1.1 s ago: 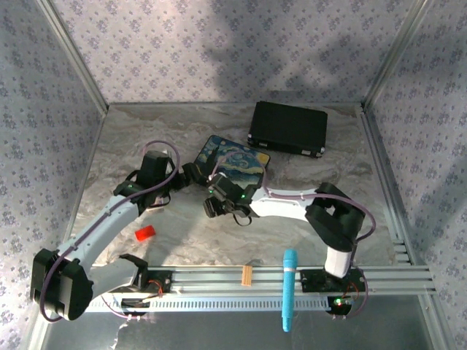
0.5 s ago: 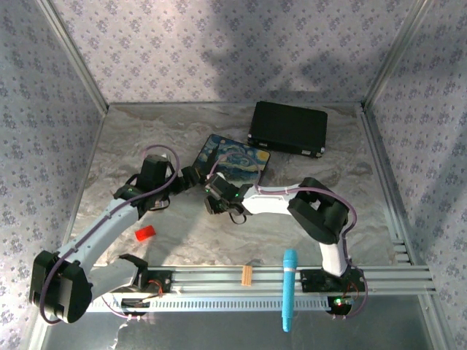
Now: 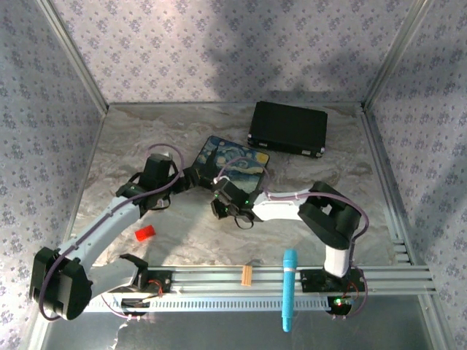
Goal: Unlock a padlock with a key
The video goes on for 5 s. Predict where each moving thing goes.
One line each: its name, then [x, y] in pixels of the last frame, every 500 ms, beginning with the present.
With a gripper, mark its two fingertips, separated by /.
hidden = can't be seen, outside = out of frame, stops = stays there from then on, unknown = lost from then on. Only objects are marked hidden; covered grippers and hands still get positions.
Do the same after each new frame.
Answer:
Starry Night painted box: [231, 167] [233, 179] [242, 177] [243, 172] [237, 168] [235, 167] [234, 166] [228, 162] [215, 159] stops
brass padlock with key: hidden [232, 217] [247, 217] [251, 211] [254, 204] [263, 203] hidden [270, 202] stops
robot's left gripper: [169, 182]/[192, 173] [196, 168]/[221, 178] [223, 186]/[234, 202] [230, 188]/[235, 197] [234, 190]/[239, 197] [238, 190]/[242, 197] [237, 190]/[242, 197] [224, 180]/[235, 193] [202, 172]/[218, 185] [190, 165]/[216, 176] [124, 167]/[152, 162]
robot's right gripper: [216, 203]/[220, 201] [233, 215]/[235, 214] [247, 214]/[249, 214] [249, 209]/[250, 209] [252, 199]/[254, 199] [257, 190]/[258, 191] [259, 184]/[261, 185] [264, 198]/[266, 199] [273, 205]/[278, 207] [275, 198]/[293, 199] [308, 171]/[335, 173]

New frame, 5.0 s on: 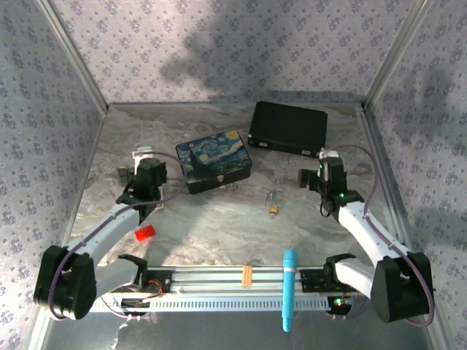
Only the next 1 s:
robot's right gripper: [309, 171]/[336, 173] [319, 173]/[344, 176] [315, 168]/[340, 170]

